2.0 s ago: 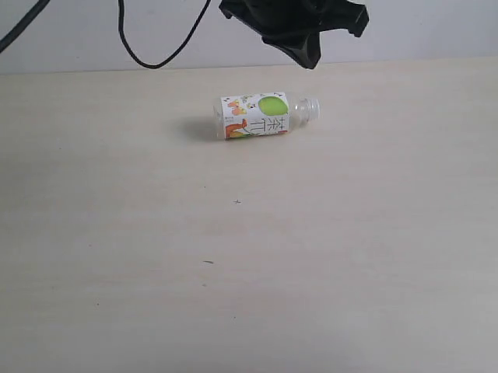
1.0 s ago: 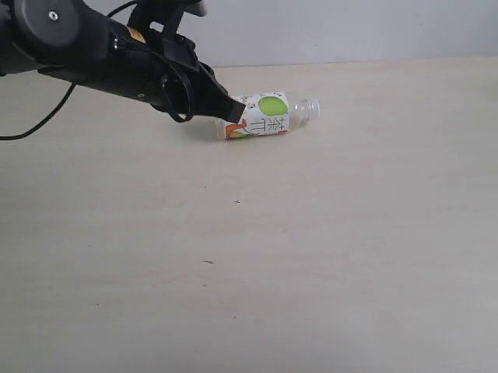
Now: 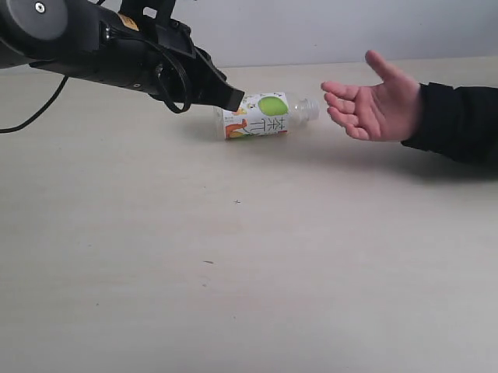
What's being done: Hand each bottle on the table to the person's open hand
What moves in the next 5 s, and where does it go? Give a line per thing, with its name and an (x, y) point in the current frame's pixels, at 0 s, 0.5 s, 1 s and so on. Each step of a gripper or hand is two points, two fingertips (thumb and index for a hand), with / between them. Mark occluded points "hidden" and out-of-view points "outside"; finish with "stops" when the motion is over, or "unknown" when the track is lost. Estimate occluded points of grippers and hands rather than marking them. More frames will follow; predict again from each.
clear plastic bottle with fruit label: (264, 116) (264, 116) (264, 116) (264, 116) (264, 116) (264, 116) (264, 116) (264, 116) (265, 116) (263, 99) (260, 71)
person's hand: (370, 54)/(323, 85) (358, 75)/(318, 90) (358, 77)/(318, 93) (357, 78)/(318, 97) (357, 80)/(318, 101) (358, 81)/(318, 102) (357, 82)/(318, 104) stops
robot's left gripper: (233, 88)/(233, 88) (233, 88)/(233, 88) (232, 80)/(232, 80) (229, 12)/(230, 12) (247, 67)/(247, 67) (235, 77)/(239, 113) (234, 82)/(237, 135) (239, 87)/(238, 140) (244, 101)/(243, 135) (244, 98)/(245, 133) (234, 71)/(239, 107)

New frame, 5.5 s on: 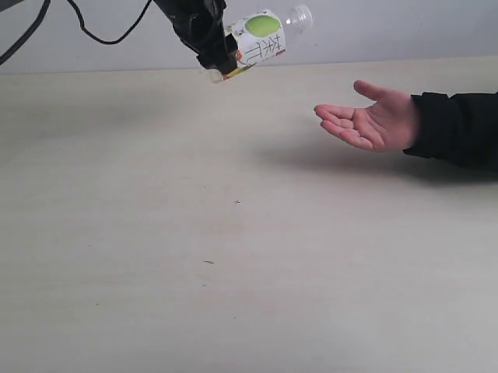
clear plastic bottle with fruit label: (256, 43) (283, 32) (314, 46) (349, 51) (380, 62) (392, 98) (393, 107) (392, 109) (402, 99) hidden hidden
person's hand: (356, 84)/(316, 107) (355, 84)/(315, 107) (355, 84)/(314, 107) (356, 85)/(316, 108) (358, 86)/(320, 109) (368, 84)/(333, 109) (381, 84)/(346, 109) (393, 82)/(354, 103) (412, 70)/(359, 94) outside outside
robot's left gripper: (224, 36)/(242, 70) (246, 33)/(277, 60) (276, 57)/(320, 74) (314, 71)/(370, 73) (381, 89)/(443, 60) (388, 135)/(442, 107) (396, 142)/(449, 112) (391, 146)/(457, 109) (373, 121)/(451, 92) (414, 20)/(419, 19) outside

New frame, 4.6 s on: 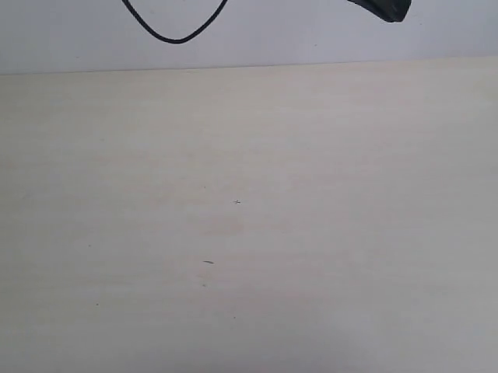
robot's left gripper: (409, 11)/(410, 11) outside outside outside outside outside outside outside outside outside outside

